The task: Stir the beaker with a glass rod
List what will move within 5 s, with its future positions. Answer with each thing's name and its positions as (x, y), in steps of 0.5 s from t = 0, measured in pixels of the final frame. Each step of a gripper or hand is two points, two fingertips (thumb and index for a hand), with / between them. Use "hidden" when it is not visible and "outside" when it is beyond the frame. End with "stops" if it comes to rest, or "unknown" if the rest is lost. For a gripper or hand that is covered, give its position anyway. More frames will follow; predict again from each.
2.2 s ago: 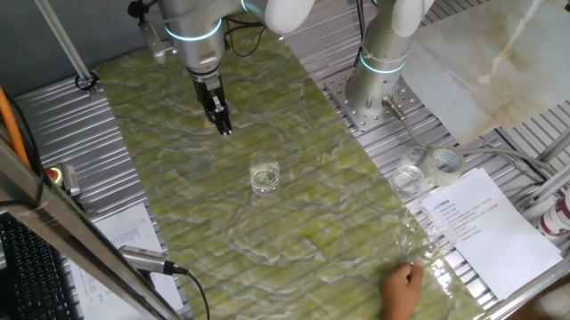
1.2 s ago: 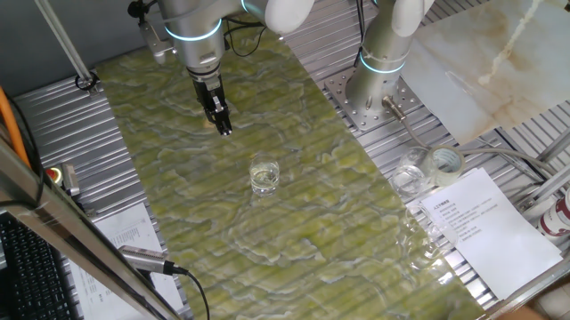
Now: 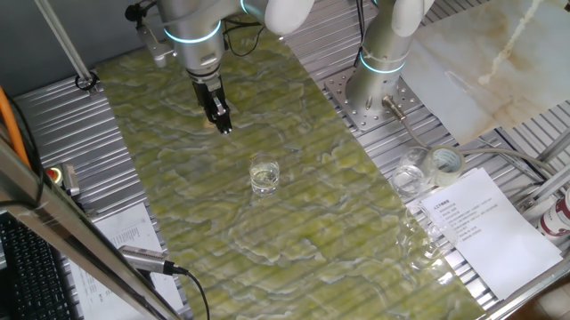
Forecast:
glass stirring rod: (232, 148) (231, 142) (232, 138) (237, 141) (245, 148) (252, 155) hidden hidden hidden hidden hidden
gripper: (224, 133)/(207, 109) (219, 127)/(212, 121) (214, 125)/(214, 125) (214, 134)/(214, 134) (222, 148)/(222, 148) (227, 158)/(227, 158) (234, 158)/(234, 158) stops

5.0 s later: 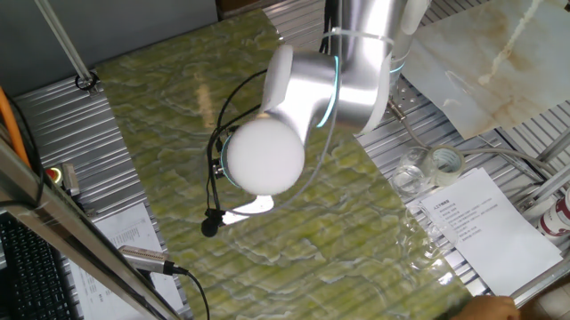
human hand: (518, 310)/(511, 301) (490, 304)/(486, 296) (462, 298)/(460, 292) (455, 295)/(454, 289) stops
gripper: (236, 160)/(236, 160) (240, 165)/(240, 165) (242, 166)/(242, 166) (241, 170)/(241, 170) (241, 170)/(241, 170) (245, 170)/(245, 171) (260, 174)/(251, 178) (268, 173)/(259, 178) (268, 173)/(260, 177) (266, 174)/(262, 176) (277, 179)/(268, 182)

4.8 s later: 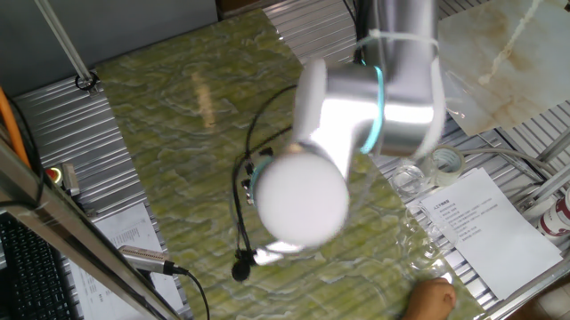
gripper: (274, 179)/(268, 181) (286, 181)/(278, 184) (288, 183)/(279, 185) (287, 185)/(278, 188) (286, 188)/(277, 190) (285, 189)/(276, 191) (285, 190)/(276, 192) (282, 191)/(279, 192) stops

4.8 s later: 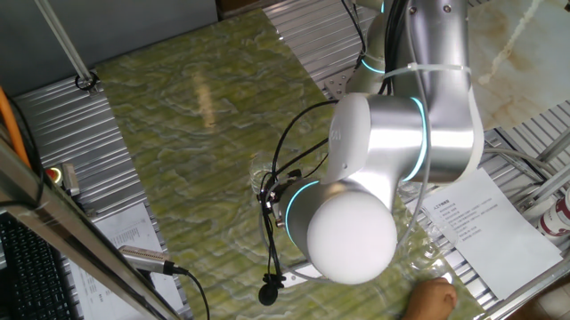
glass stirring rod: (267, 180) hidden hidden hidden hidden hidden hidden hidden (261, 158) (260, 156) (259, 152)
gripper: (281, 189)/(278, 189) (281, 185)/(278, 186) (281, 183)/(278, 184) (279, 180)/(276, 181) (278, 177)/(275, 178) (276, 173)/(273, 174) (271, 166)/(269, 167) (267, 159)/(264, 160) (263, 151)/(260, 152) (260, 143)/(257, 143) (259, 140)/(256, 140)

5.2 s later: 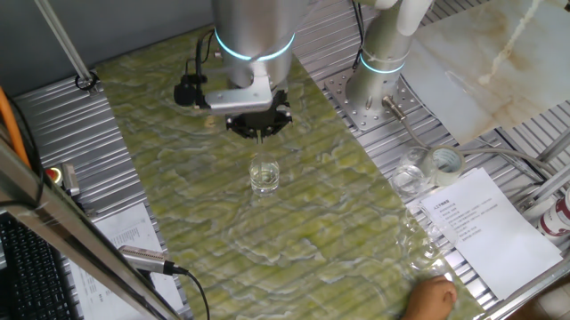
glass stirring rod: (259, 151) (257, 145) (258, 142) (262, 140) (262, 138) stops
gripper: (260, 137)/(257, 138) (257, 129)/(254, 129) (258, 124)/(255, 124) (261, 121)/(259, 121) (262, 117)/(259, 116) stops

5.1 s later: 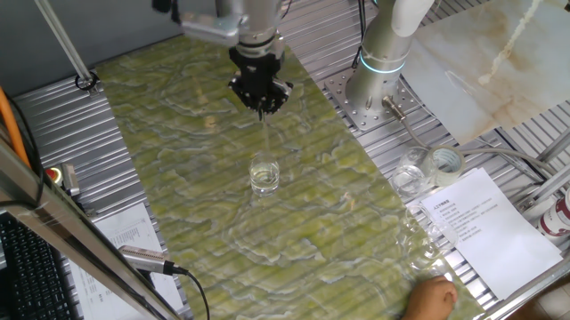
human hand: (453, 292)/(454, 286) (453, 292)/(454, 286) (453, 292)/(454, 286) (453, 292)/(454, 286) (456, 292)/(457, 285) (467, 296)/(471, 282) (479, 300)/(485, 278) (488, 303)/(496, 275) outside outside outside

